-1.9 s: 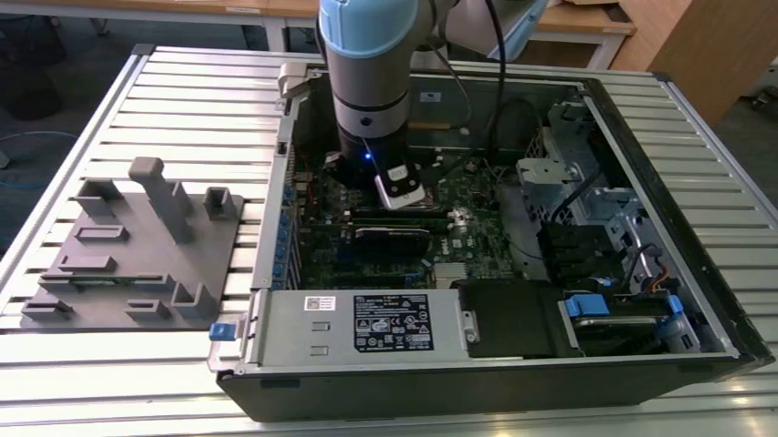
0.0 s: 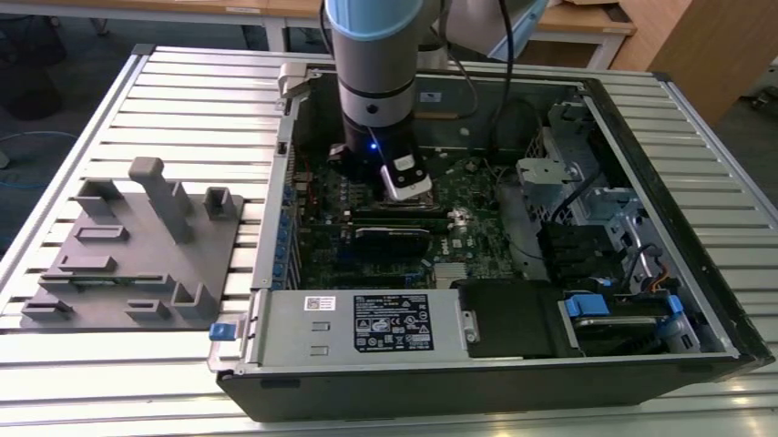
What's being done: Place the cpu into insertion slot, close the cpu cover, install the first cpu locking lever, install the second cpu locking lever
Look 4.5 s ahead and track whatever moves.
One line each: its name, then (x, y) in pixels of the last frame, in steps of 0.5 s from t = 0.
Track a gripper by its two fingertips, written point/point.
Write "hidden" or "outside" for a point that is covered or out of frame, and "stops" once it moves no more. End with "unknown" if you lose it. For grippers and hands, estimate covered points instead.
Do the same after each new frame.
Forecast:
gripper: (381, 203)/(381, 203) (388, 204)/(388, 204) (391, 201)/(391, 201) (393, 196)/(393, 196) (399, 194)/(399, 194) (405, 193)/(405, 193) stops

